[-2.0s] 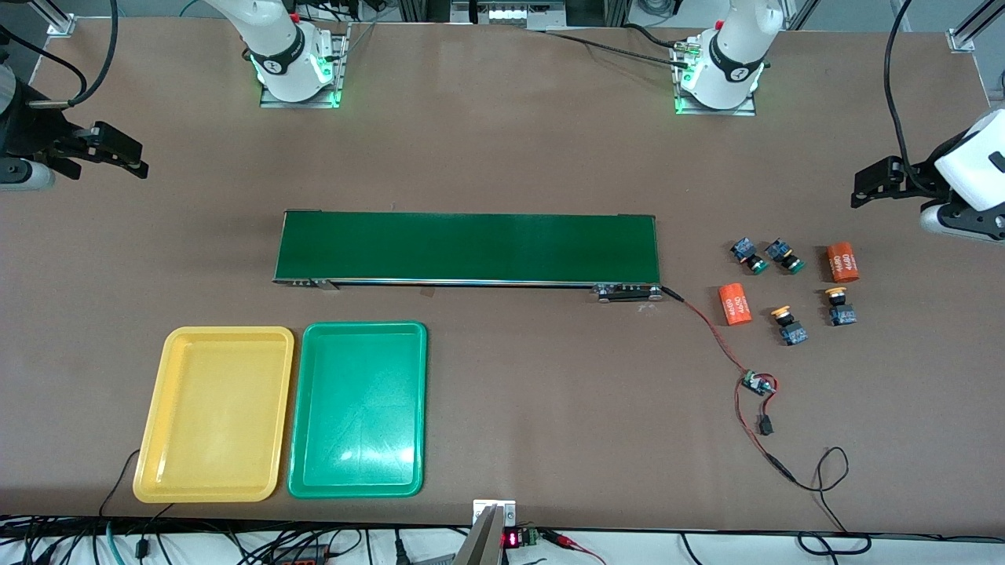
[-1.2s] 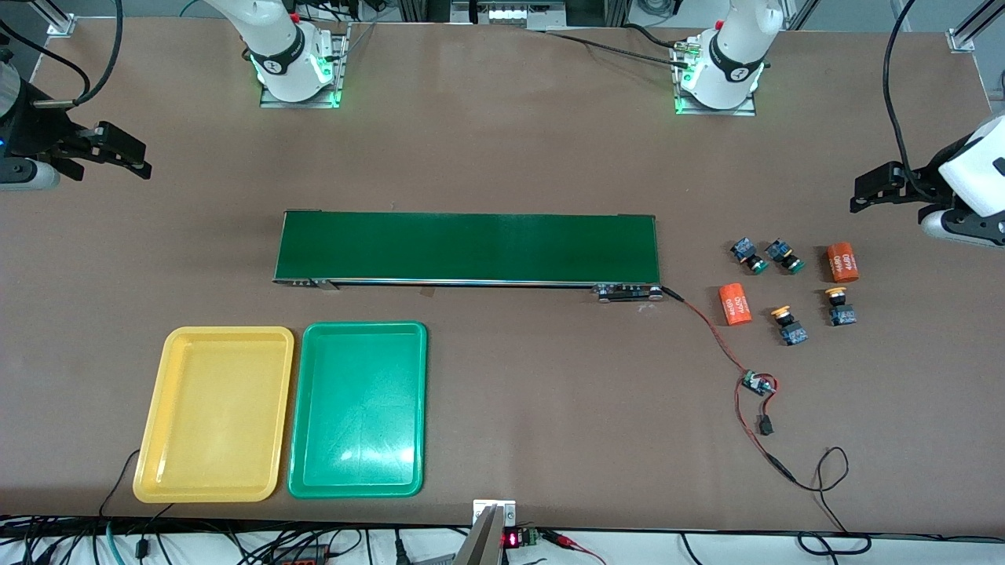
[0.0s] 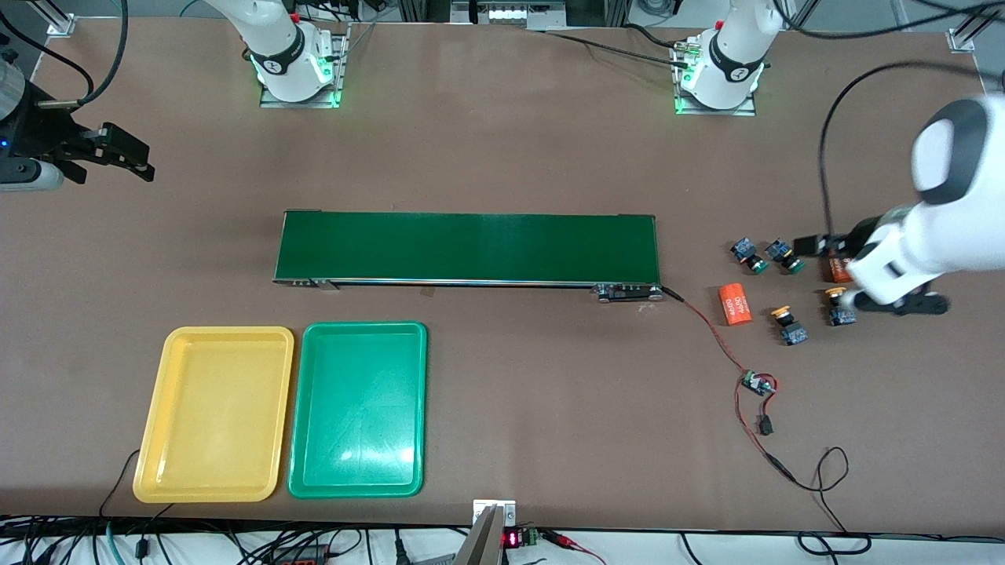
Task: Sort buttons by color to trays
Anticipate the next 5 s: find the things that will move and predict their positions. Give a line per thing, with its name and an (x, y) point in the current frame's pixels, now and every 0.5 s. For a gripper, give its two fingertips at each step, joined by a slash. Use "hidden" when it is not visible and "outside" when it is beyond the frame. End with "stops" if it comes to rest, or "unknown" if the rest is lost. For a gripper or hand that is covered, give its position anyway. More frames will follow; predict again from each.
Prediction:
orange cylinder: (735, 303) (735, 303) (734, 304) (733, 304) (730, 286) (697, 255) (647, 258) (618, 254) (609, 244) (599, 235) (591, 235)
robot's left gripper: (795, 252)/(848, 254) (746, 293)/(791, 293) (721, 304)/(761, 303) (716, 308)/(737, 307) (723, 288)/(746, 288) (679, 253)/(702, 261) (632, 244)/(647, 262) (615, 241)/(620, 262) (613, 230)/(618, 266) (658, 214)/(681, 255) (744, 253)/(787, 272)

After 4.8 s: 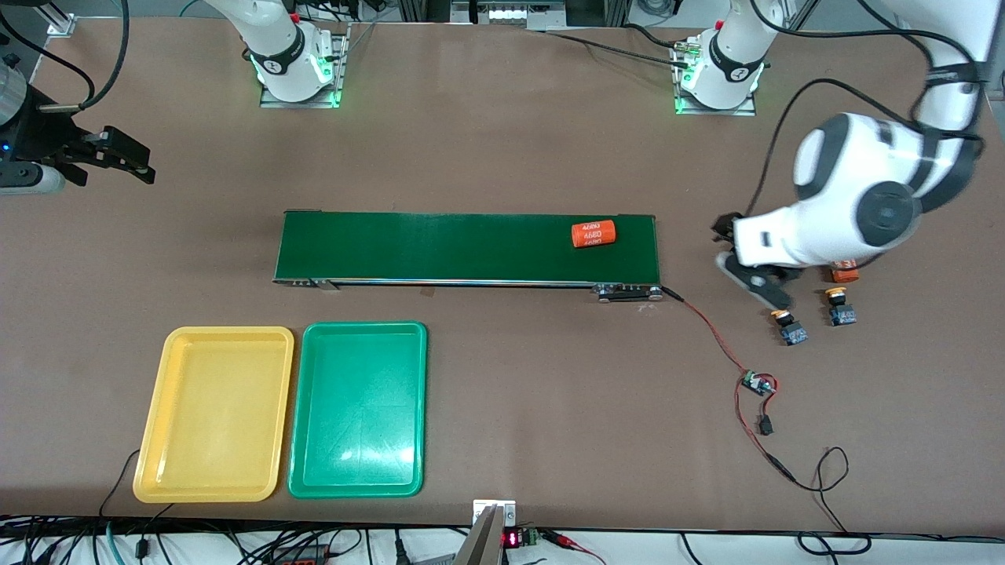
orange cylinder: (594, 234) (586, 238) (578, 242) (571, 245) (563, 248) (554, 248) (545, 248) (536, 248) (528, 248) (519, 247) (509, 246)
yellow push button: (788, 325) (788, 325) (787, 325) (786, 325) (782, 324) (767, 316) (701, 282) (635, 250) (617, 248) (608, 248) (599, 248)
robot's left gripper: (718, 239)/(756, 268) (768, 287)/(813, 287) (777, 322)/(818, 315) (785, 336)/(825, 329) (775, 336)/(805, 329) (761, 325)/(779, 322) (694, 291)/(713, 292) (627, 260)/(645, 262) (607, 255)/(630, 257) (650, 260)/(696, 259) (787, 304)/(832, 292)
robot's right gripper: (88, 180)/(150, 179) (87, 184)/(149, 183) (85, 186)/(148, 185) (79, 186)/(142, 185) (78, 186)/(141, 185) (78, 186)/(140, 186) (76, 186)/(138, 186) (77, 188)/(139, 188) (79, 190)/(141, 190) (92, 198)/(152, 198) (155, 231)/(207, 233)

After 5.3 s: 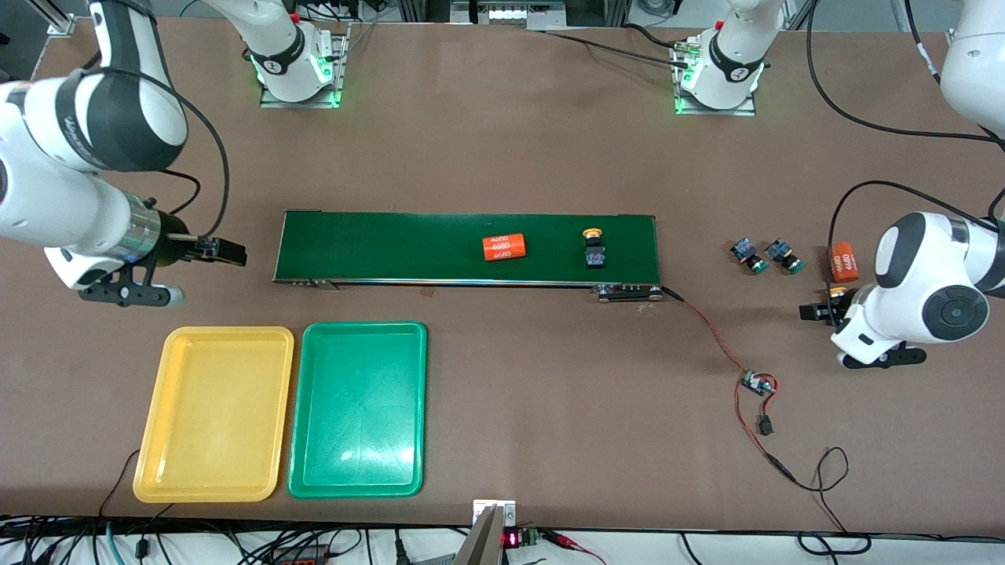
orange cylinder: (504, 246) (495, 246) (486, 245) (478, 245) (470, 245) (462, 245) (454, 245) (445, 244) (437, 243) (429, 243) (421, 243)
yellow push button: (594, 248) (585, 248) (577, 248) (569, 248) (561, 248) (553, 248) (545, 247) (536, 246) (528, 246) (520, 246) (512, 246)
yellow push button: (840, 306) (839, 306) (839, 305) (834, 298) (786, 282) (705, 265) (646, 253) (631, 251) (624, 251) (616, 251) (608, 251)
robot's left gripper: (808, 310)/(855, 304) (834, 313)/(878, 315) (822, 317)/(857, 318) (824, 308)/(841, 310) (771, 292)/(789, 296) (673, 272)/(692, 276) (633, 263)/(651, 266) (623, 260)/(650, 265) (668, 272)/(716, 275) (745, 293)/(793, 285) (761, 280)/(803, 263)

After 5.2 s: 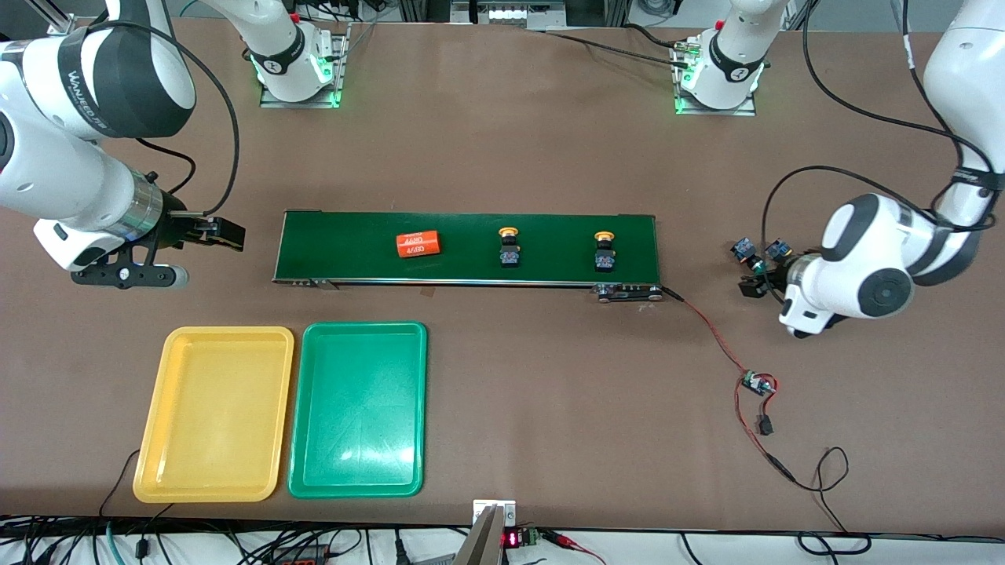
orange cylinder: (418, 243) (410, 243) (402, 243) (395, 243) (386, 243) (378, 244) (370, 245) (360, 245) (352, 244) (342, 243) (333, 243)
yellow push button: (509, 246) (501, 246) (493, 246) (486, 246) (477, 246) (469, 246) (461, 246) (452, 246) (443, 246) hidden hidden
yellow push button: (605, 251) (597, 251) (588, 251) (580, 251) (573, 251) (564, 251) (555, 251) (546, 251) (538, 250) (529, 250) (520, 250)
green push button: (749, 256) (748, 257) (743, 260) (739, 262) (703, 255) (652, 241) (612, 233) (612, 245) (603, 246) (594, 246) (585, 246)
robot's left gripper: (744, 279)/(782, 261) (723, 261)/(758, 242) (719, 257)/(746, 243) (727, 257)/(743, 249) (698, 251)/(716, 246) (630, 244)/(648, 243) (605, 231)/(623, 231) (629, 242)/(672, 239) (736, 265)/(784, 254) (825, 262)/(871, 260) (834, 269)/(875, 273)
robot's right gripper: (182, 243)/(237, 246) (184, 245)/(238, 248) (188, 246)/(242, 249) (208, 247)/(262, 248) (267, 243)/(318, 238) (311, 239)/(360, 232) (356, 239)/(404, 235) (399, 230)/(445, 230) (406, 238)/(450, 238) (408, 245)/(450, 246) (416, 249)/(434, 250)

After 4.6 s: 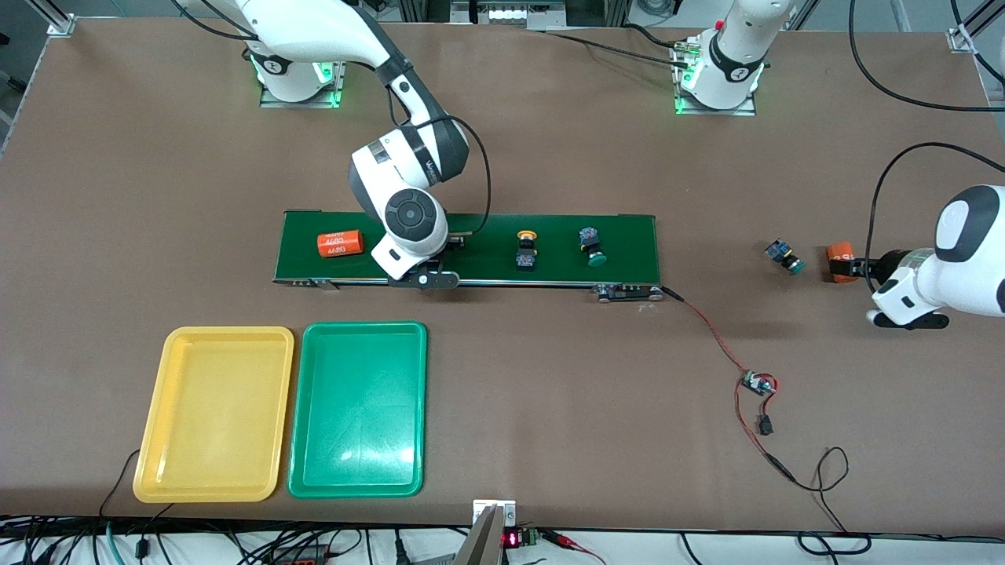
orange cylinder: (339, 243) (331, 243) (322, 243) (312, 243) (303, 243) (295, 243) (284, 244) (262, 251) (229, 275) stops
orange cylinder: (843, 262) (842, 262) (845, 265) (784, 268) (683, 258) (629, 251) (622, 250) (614, 247) (605, 244) (597, 245) (587, 246)
yellow push button: hidden hidden (360, 286) (288, 336) (259, 364) (256, 371) stops
yellow push button: (526, 250) (518, 250) (507, 250) (498, 250) (489, 250) (481, 250) (471, 250) (461, 250) (454, 250) hidden hidden
green push button: (592, 246) (583, 246) (573, 246) (564, 246) (555, 246) (546, 246) (537, 246) (527, 246) (518, 246) (510, 246) (501, 246)
robot's left gripper: (832, 263)/(876, 264) (829, 266)/(868, 270) (835, 261)/(856, 267) (803, 258)/(820, 275) (676, 251)/(682, 274) (635, 241)/(637, 262) (640, 232)/(645, 270) (739, 241)/(772, 278) (776, 246)/(825, 254) (810, 260)/(858, 255) (778, 263)/(814, 247)
robot's right gripper: (410, 246)/(448, 247) (414, 251)/(432, 253) (352, 286)/(371, 290) (276, 332)/(294, 336) (249, 364)/(266, 368) (231, 369)/(266, 376) (274, 324)/(320, 330) (360, 280)/(406, 284) (398, 256)/(442, 263) (415, 250)/(458, 257) (426, 255)/(447, 260)

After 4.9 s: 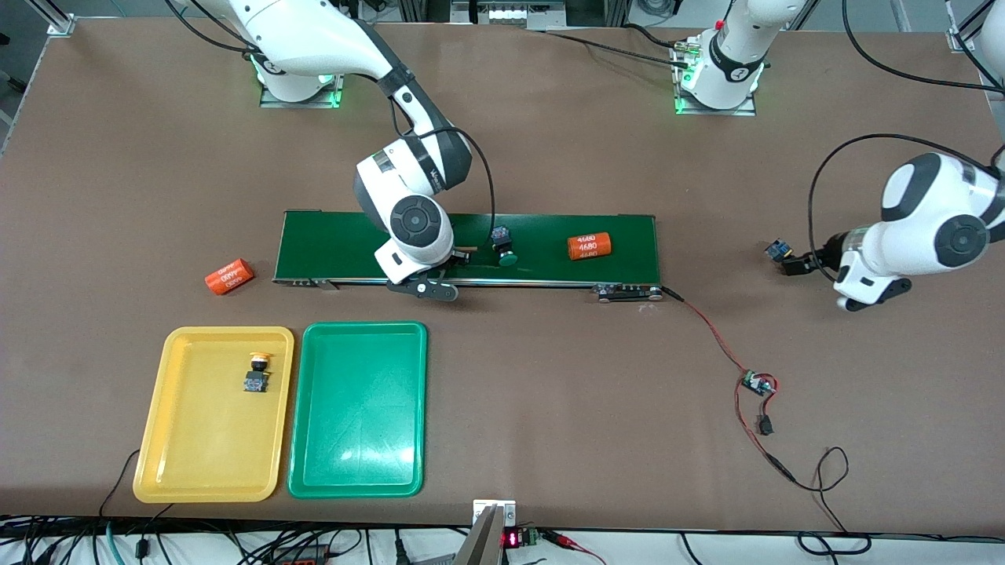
orange cylinder: (589, 246) (580, 245) (572, 245) (563, 245) (554, 245) (545, 245) (536, 245) (528, 245) (519, 245) (510, 244) (502, 244)
yellow push button: hidden (430, 257) (295, 330) (219, 369) (217, 374) stops
green push button: (502, 246) (493, 245) (485, 245) (476, 245) (467, 245) (459, 245) (451, 245) (444, 245) (437, 245) hidden hidden
green push button: (785, 256) (785, 256) (784, 256) (767, 256) (701, 249) (634, 242) (615, 243) (609, 248) (603, 252) (595, 253) (586, 253)
robot's left gripper: (785, 265)/(823, 250) (769, 260)/(802, 245) (770, 258)/(788, 249) (754, 254)/(767, 247) (675, 236)/(690, 234) (618, 243)/(632, 243) (607, 250)/(645, 251) (670, 271)/(722, 270) (722, 272)/(777, 280) (774, 258)/(826, 273) (825, 234)/(889, 250)
robot's right gripper: (422, 255)/(450, 261) (418, 264)/(436, 270) (286, 335)/(304, 343) (208, 374)/(228, 375) (200, 386)/(229, 383) (202, 357)/(248, 355) (261, 316)/(308, 315) (330, 271)/(377, 274) (384, 239)/(429, 248) (393, 238)/(437, 242) (390, 238)/(431, 238)

